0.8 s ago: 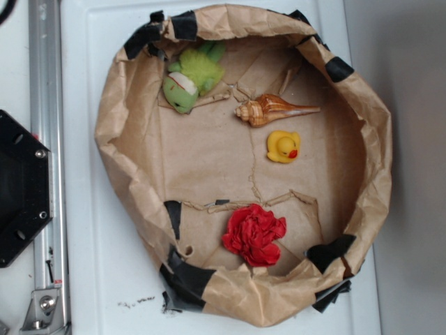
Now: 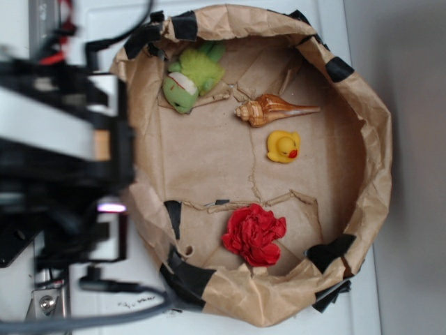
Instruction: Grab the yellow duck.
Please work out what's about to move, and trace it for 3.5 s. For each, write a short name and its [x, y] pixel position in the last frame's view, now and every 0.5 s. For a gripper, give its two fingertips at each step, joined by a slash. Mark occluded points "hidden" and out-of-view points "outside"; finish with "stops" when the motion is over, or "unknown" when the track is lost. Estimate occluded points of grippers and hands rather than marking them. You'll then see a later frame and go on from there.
red crumpled flower: [254, 235] [254, 235] [260, 234] [274, 230] [274, 240] [281, 245] hidden hidden
black robot gripper: [111, 94]/[111, 237] [202, 107]/[196, 211] [263, 116]/[252, 192] [279, 118]/[263, 183] [287, 120]/[270, 165] [289, 124]/[276, 152] [278, 140]/[269, 174] [268, 154]/[261, 199]

